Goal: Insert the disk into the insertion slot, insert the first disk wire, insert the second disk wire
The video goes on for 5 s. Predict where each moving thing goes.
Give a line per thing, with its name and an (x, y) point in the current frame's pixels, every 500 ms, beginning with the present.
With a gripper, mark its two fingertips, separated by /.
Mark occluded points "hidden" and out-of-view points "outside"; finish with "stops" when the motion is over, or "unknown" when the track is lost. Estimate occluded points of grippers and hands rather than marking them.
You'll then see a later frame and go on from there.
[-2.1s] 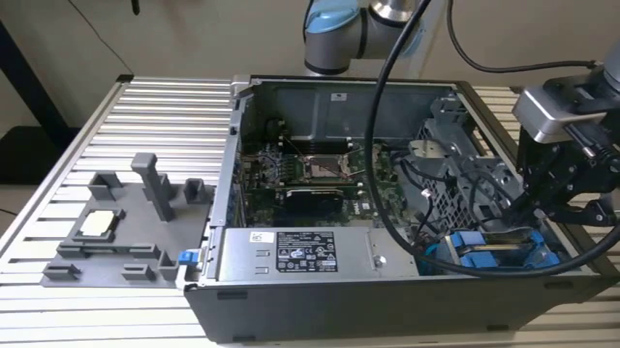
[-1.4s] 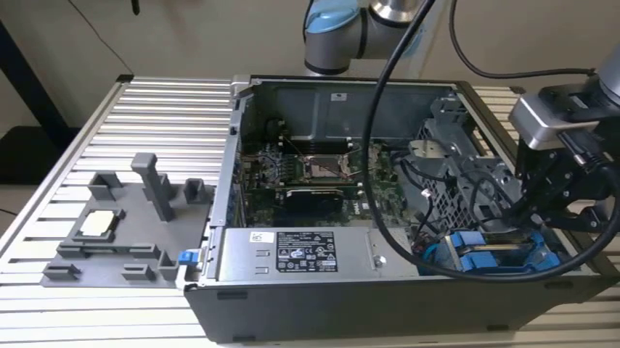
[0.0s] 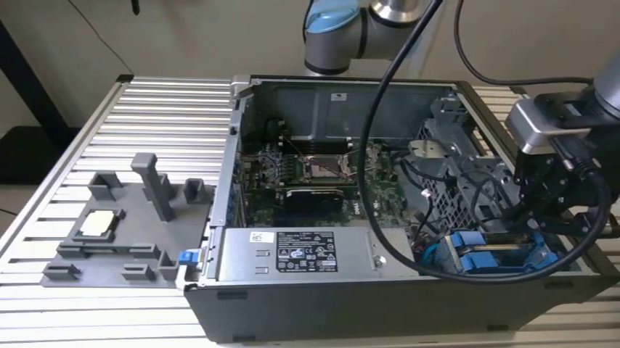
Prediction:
gripper: (516, 219)/(520, 226) (516, 221)/(520, 228) (515, 222)/(519, 229) (515, 223)/(518, 230) (514, 225)/(518, 231) (512, 227)/(516, 234) (512, 227)/(515, 234) (512, 223)/(518, 235) (519, 214)/(526, 226) (529, 203)/(537, 216) (539, 193)/(546, 206)

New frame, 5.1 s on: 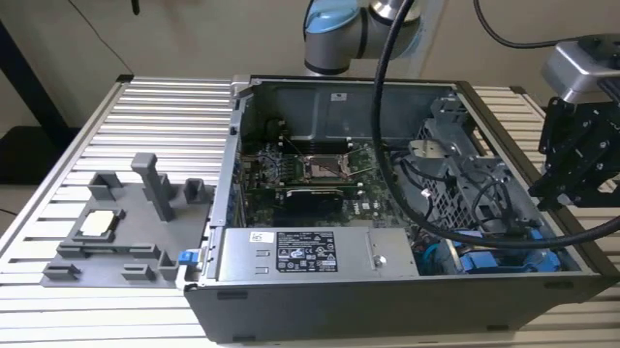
gripper: (539, 193)/(547, 205) (536, 189)/(544, 201) (527, 177)/(534, 188) (518, 165)/(524, 176) (511, 162)/(518, 172) (495, 162)/(501, 173) (478, 163)/(483, 173) (460, 163)/(465, 174) (452, 163)/(457, 174) (451, 166)/(456, 176) (448, 167)/(454, 177)

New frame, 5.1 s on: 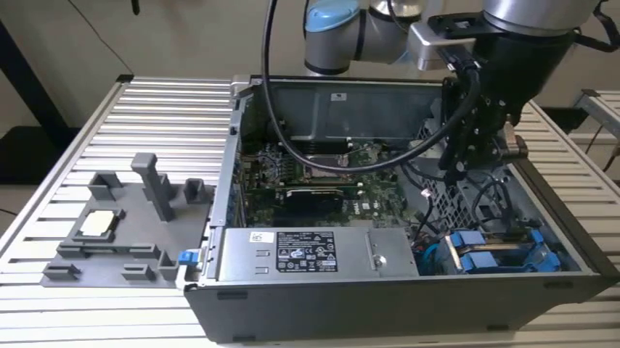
gripper: (448, 167)/(454, 177) (447, 170)/(453, 180) (446, 171)/(452, 180) (447, 173)/(453, 182) (448, 175)/(454, 184) (447, 176)/(453, 186) (445, 177)/(451, 187) stops

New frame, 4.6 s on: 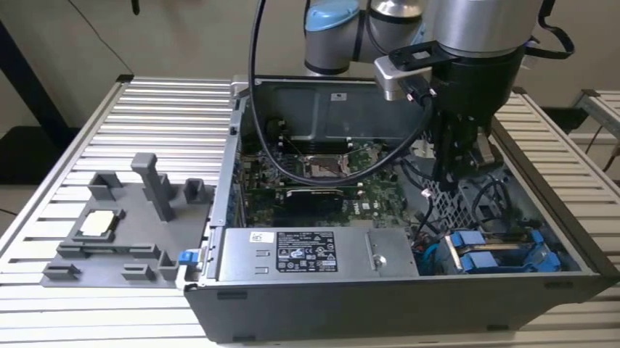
black disk power cable: (423, 181) (426, 181) (427, 181) (427, 181) (427, 181) (430, 183) (433, 185) (439, 188) (443, 190) (448, 192) (453, 194)
gripper: (442, 178)/(448, 187) (443, 181)/(446, 185) (443, 181)/(446, 185) (444, 181)/(446, 184) (444, 181)/(446, 184) (444, 182)/(447, 186) (451, 190)/(453, 194) (459, 199)/(462, 203) (467, 207)/(470, 211) (470, 208)/(472, 212) (474, 210)/(476, 214)

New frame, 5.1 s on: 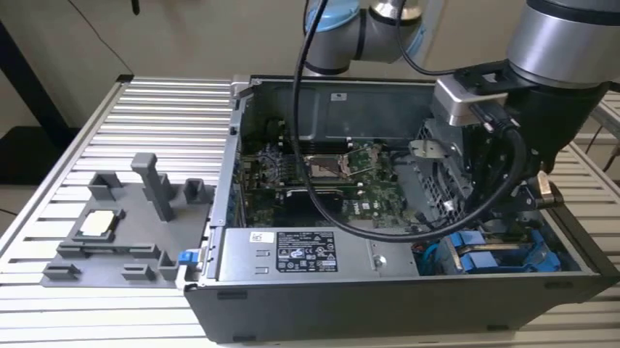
black disk power cable: (454, 194) (458, 196) (461, 196) (462, 197) (463, 197) (464, 198) (464, 199) stops
gripper: (475, 210)/(478, 214) (482, 212)/(485, 216) (488, 215)/(491, 219) (489, 214)/(492, 218) (489, 214)/(491, 218) (492, 219)/(494, 224) (494, 221)/(496, 225) stops

